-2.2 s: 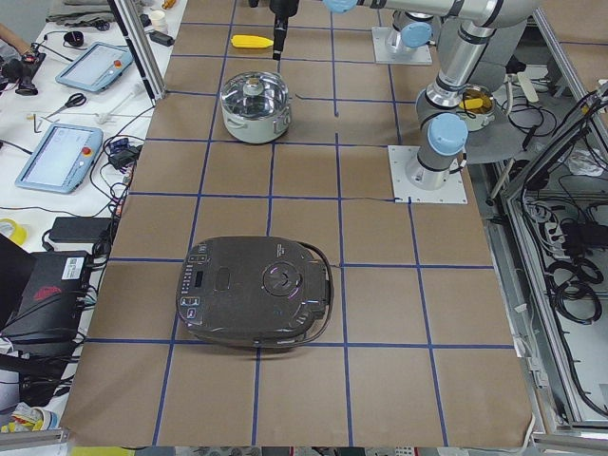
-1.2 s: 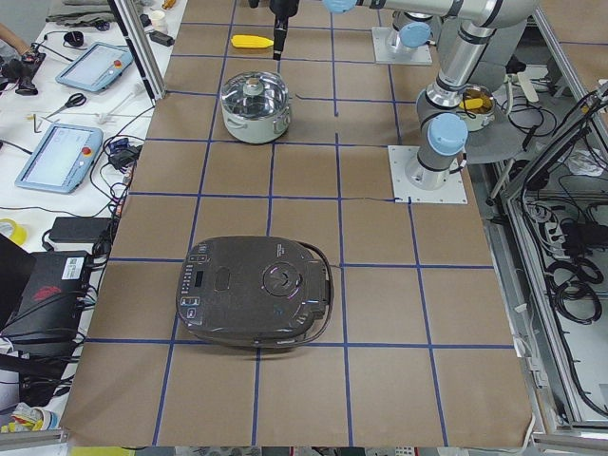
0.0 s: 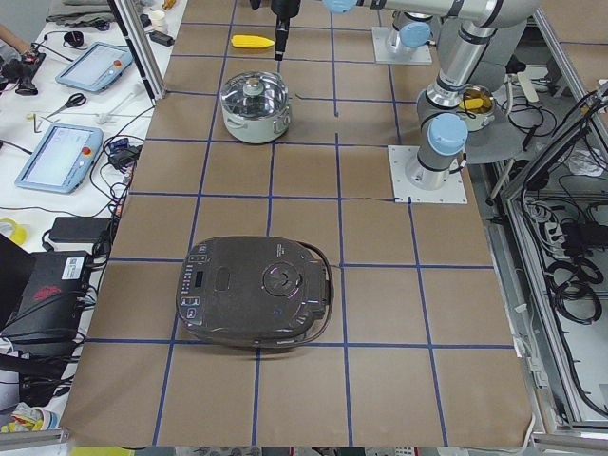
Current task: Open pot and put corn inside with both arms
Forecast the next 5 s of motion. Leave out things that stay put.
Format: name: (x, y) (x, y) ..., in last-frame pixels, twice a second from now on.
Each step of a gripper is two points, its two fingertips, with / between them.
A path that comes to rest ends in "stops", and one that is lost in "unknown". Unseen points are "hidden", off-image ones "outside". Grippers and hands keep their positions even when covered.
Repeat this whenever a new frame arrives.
glass pot lid: (254, 92) (254, 92) (254, 92) (254, 92) (254, 92) (254, 92) (253, 91) (251, 89) (249, 107) (246, 129) (244, 152)
yellow corn cob: (252, 42) (252, 42) (252, 42) hidden hidden hidden hidden (250, 39) (247, 36) (244, 33) (241, 30)
left gripper: (278, 61)/(279, 54) (267, 69)/(268, 62) (255, 78)/(256, 70) (249, 84)/(250, 76) (249, 87)/(250, 80) (248, 91)/(249, 84) (247, 89)/(248, 83) (246, 85)/(247, 80) (244, 103)/(244, 98) (240, 126)/(241, 121) (237, 149)/(238, 144)

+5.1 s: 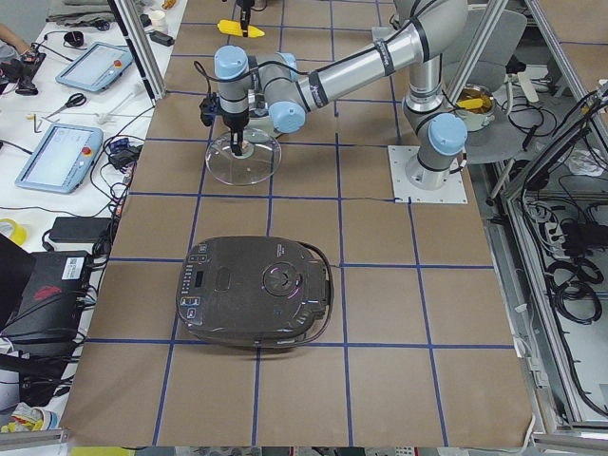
glass pot lid: (243, 157) (243, 169) (242, 180) (245, 188) (250, 192) (255, 196) stops
yellow corn cob: (240, 29) (245, 45) (250, 60) (252, 75) (253, 91) (254, 105) hidden (254, 107) stops
left gripper: (237, 155)/(237, 149) (236, 167)/(237, 161) (235, 179)/(236, 174) (237, 188)/(238, 182) (243, 193)/(244, 186) (248, 197)/(249, 190) (248, 184)/(249, 176) (249, 156)/(250, 147) (260, 128)/(261, 120) (272, 100)/(273, 93) (284, 73)/(285, 66)
right gripper: (245, 36)/(245, 29) (250, 51)/(250, 44) (254, 67)/(254, 59) (258, 81)/(258, 73) (260, 94)/(260, 87) (262, 107)/(262, 99) (258, 78)/(259, 71) (258, 42)/(259, 35) outside outside outside

